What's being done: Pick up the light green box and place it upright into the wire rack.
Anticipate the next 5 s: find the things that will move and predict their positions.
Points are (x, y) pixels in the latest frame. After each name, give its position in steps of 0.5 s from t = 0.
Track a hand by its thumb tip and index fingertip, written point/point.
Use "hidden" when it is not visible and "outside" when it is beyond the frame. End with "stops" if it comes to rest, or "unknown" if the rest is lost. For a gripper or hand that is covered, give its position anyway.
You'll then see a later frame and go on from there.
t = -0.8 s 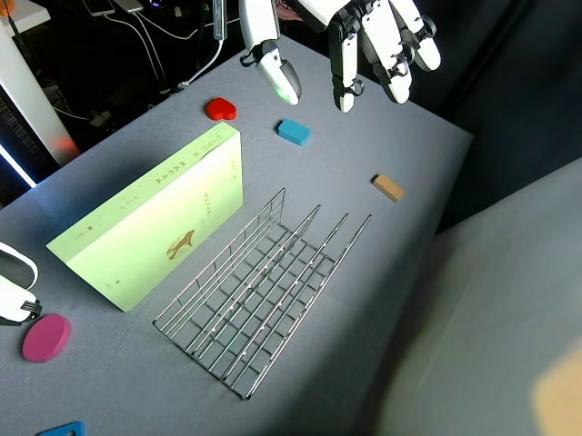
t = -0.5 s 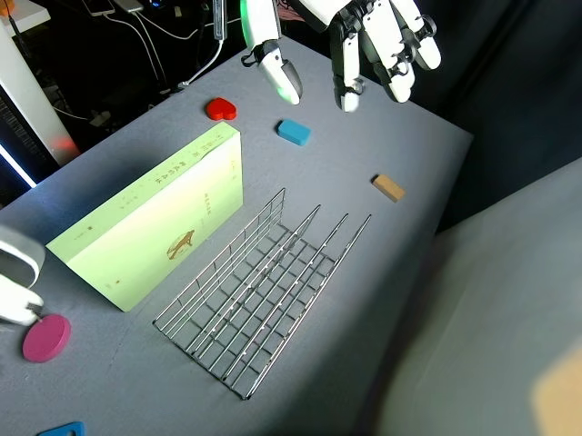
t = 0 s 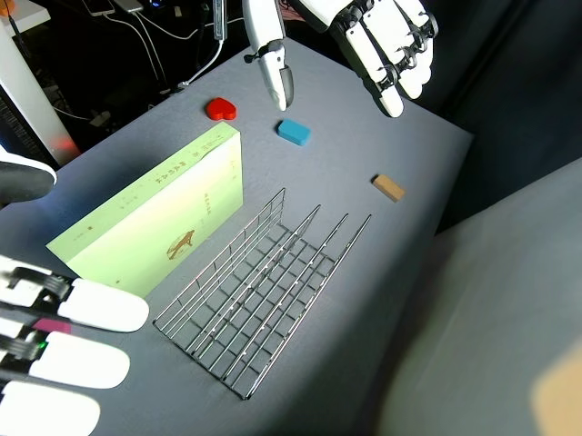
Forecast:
light green box: (156, 214) (156, 214) (156, 214) (156, 214) (156, 214) (155, 213) (136, 210) (119, 199) (137, 192) (172, 193) (207, 194)
left robot hand: (53, 179)/(145, 313) (123, 118)/(243, 167) (127, 145)/(246, 161) (127, 164)/(233, 174) (131, 175)/(232, 182) (141, 189)/(204, 196) (129, 190)/(176, 198) (110, 167)/(165, 178) (127, 154)/(188, 164) (164, 154)/(229, 162) (202, 154)/(269, 159)
right robot hand: (285, 108)/(396, 114) (303, 94)/(415, 96) (316, 87)/(425, 87) (333, 83)/(438, 82) (335, 85)/(439, 85) (333, 87)/(436, 88) (333, 88)/(434, 89) stops

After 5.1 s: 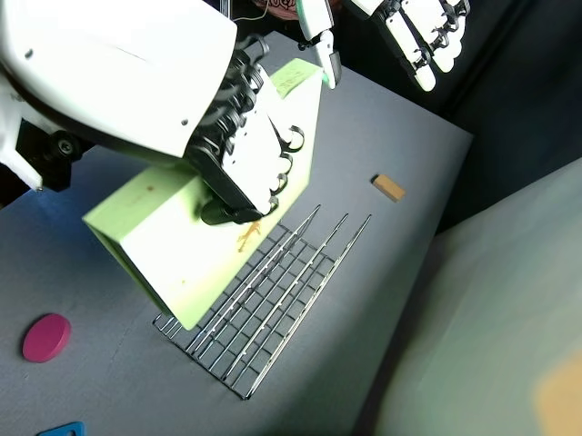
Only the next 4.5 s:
light green box: (214, 194) (224, 215) (227, 229) (231, 243) (234, 256) stops
left robot hand: (209, 154)/(277, 158) (218, 182)/(284, 184) (219, 200)/(280, 205) (220, 217)/(277, 227) (221, 233)/(275, 245) (220, 238)/(281, 253) (208, 236)/(289, 257) (166, 228)/(261, 252) (85, 212)/(179, 236) (5, 195)/(96, 219)
right robot hand: (333, 86)/(429, 88) (334, 86)/(428, 88) (332, 87)/(426, 89) (331, 88)/(424, 91) (330, 88)/(422, 92) (325, 91)/(418, 96) (316, 98)/(413, 104) (306, 105)/(401, 112) (293, 114)/(373, 123) (279, 124)/(344, 134)

